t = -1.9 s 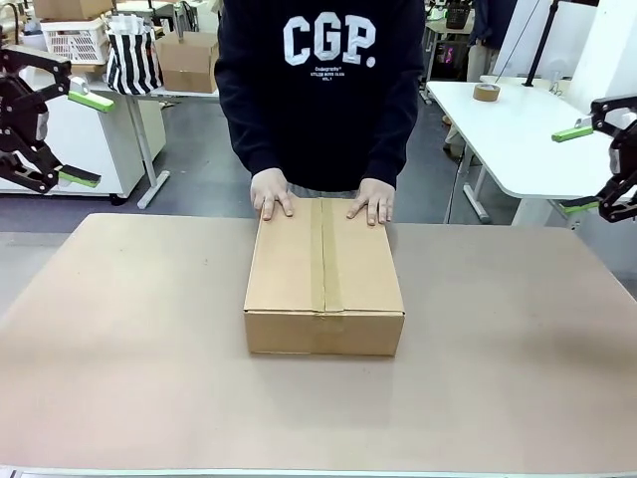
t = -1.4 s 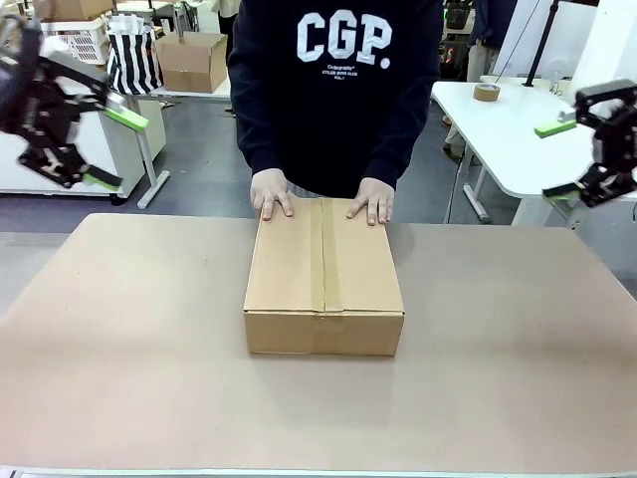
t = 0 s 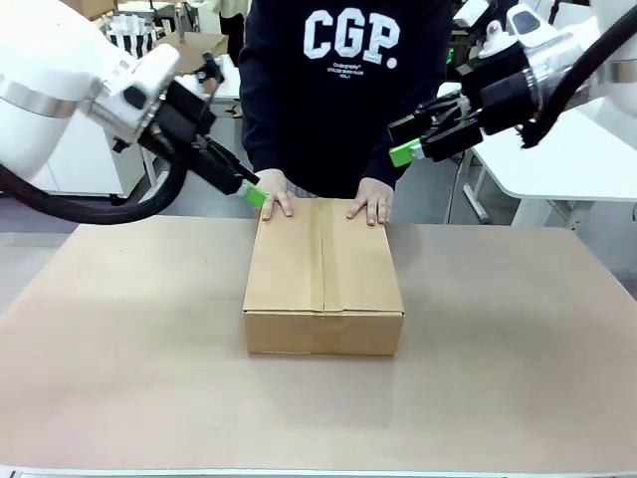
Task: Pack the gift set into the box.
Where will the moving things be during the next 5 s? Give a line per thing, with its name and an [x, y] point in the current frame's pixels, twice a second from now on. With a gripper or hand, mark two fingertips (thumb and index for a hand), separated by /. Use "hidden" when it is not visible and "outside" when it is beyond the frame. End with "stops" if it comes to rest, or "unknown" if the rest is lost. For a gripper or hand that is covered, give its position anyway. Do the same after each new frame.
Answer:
hand on the left: [294, 196]/[290, 214] [295, 195]/[291, 213] [292, 194]/[288, 212] [294, 197]/[290, 215] [294, 196]/[290, 214] [293, 196]/[289, 214] [293, 196]/[289, 214] [290, 193]/[284, 206] outside [403, 174]/[399, 184] [401, 173]/[393, 186]
hand on the right: [349, 216]/[371, 224] [350, 215]/[372, 223] [348, 214]/[370, 222] [350, 217]/[372, 225] [350, 217]/[372, 224] [350, 217]/[372, 224] [350, 217]/[371, 224] [358, 212]/[376, 217] [394, 175]/[402, 183] [449, 113]/[457, 115] [478, 97]/[495, 90]
robot's left gripper: [262, 202]/[259, 183] [255, 198]/[256, 175] [260, 265]/[266, 240] [272, 273]/[278, 251] [285, 274]/[293, 243] stops
robot's right gripper: [389, 134]/[390, 156] [377, 147]/[384, 176] [349, 222]/[356, 252] [348, 242]/[353, 269] [348, 257]/[354, 283] stops

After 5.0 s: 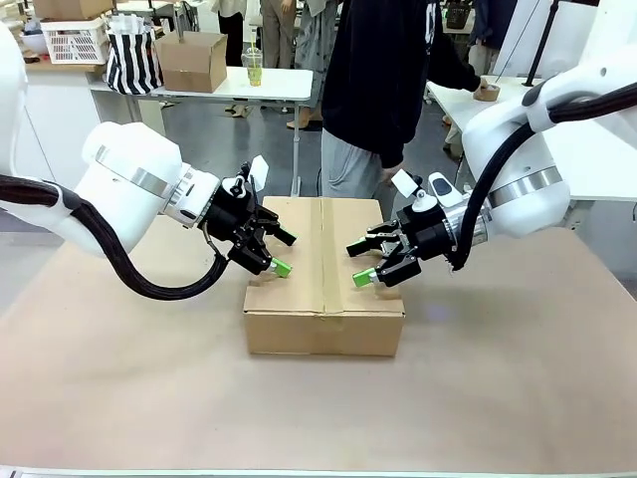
brown packing tape roll: [486, 93] [427, 82] [368, 71] [353, 76] [349, 85] [344, 95] [340, 136] [349, 121] [351, 121] [346, 127] [330, 155]
hand on the left: [401, 173]/[393, 186] [378, 115]/[376, 119] [354, 57]/[359, 52] [345, 52]/[347, 53] [339, 60]/[337, 70] [333, 69]/[327, 88] [344, 107]/[332, 136] [351, 94]/[353, 100] [351, 93]/[350, 101] [346, 115]/[350, 121] [344, 152]/[347, 164]
hand on the right: [478, 97]/[495, 90] [427, 79]/[432, 81] [375, 61]/[369, 72] [366, 66]/[352, 84] [368, 76]/[347, 101] [369, 87]/[341, 118] [344, 112]/[339, 121] [356, 103]/[350, 113] [360, 98]/[353, 113] [343, 98]/[350, 113] [336, 128]/[338, 147]

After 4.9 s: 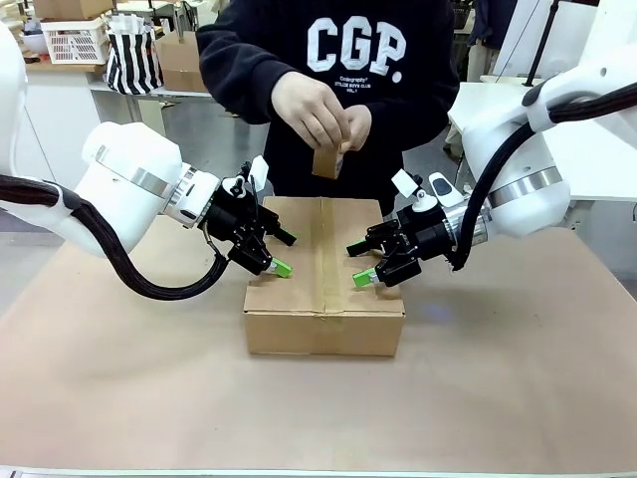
brown packing tape roll: [329, 151] [330, 168] [331, 178] [331, 179] [330, 175] [329, 169] [327, 175] [336, 184] [372, 201] [395, 190] hidden
hand on the left: [344, 127]/[348, 138] [341, 251]/[341, 265] [338, 331]/[334, 346] [344, 324]/[333, 345] [346, 241]/[336, 270] [329, 153]/[335, 180] [329, 170]/[334, 192] [327, 191]/[334, 205] [331, 200]/[338, 213] outside outside
hand on the right: [336, 122]/[337, 139] [334, 156]/[342, 175] [333, 180]/[345, 198] [333, 178]/[344, 198] [332, 163]/[342, 188] [330, 159]/[341, 176] [330, 171]/[339, 183] [328, 176]/[338, 192] [364, 193]/[375, 206] [390, 185]/[401, 192] outside

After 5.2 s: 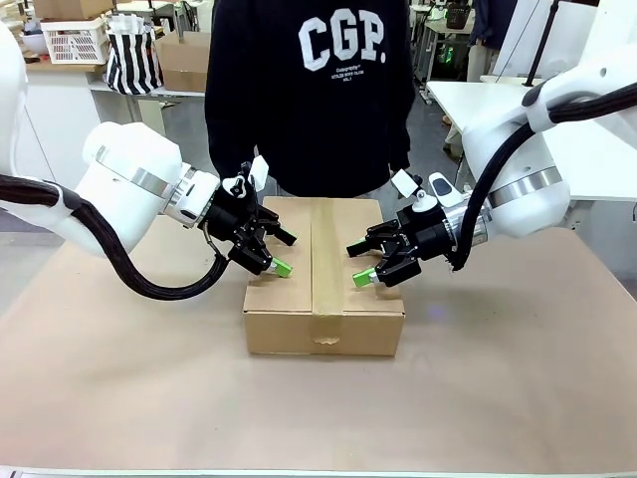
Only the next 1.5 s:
robot's left gripper: [289, 274]/[296, 243] [290, 273]/[297, 243] [298, 199]/[318, 194] [238, 141]/[271, 180]
robot's right gripper: [348, 256]/[354, 281] [347, 255]/[353, 280] [357, 226]/[370, 224] [456, 216]/[471, 177]

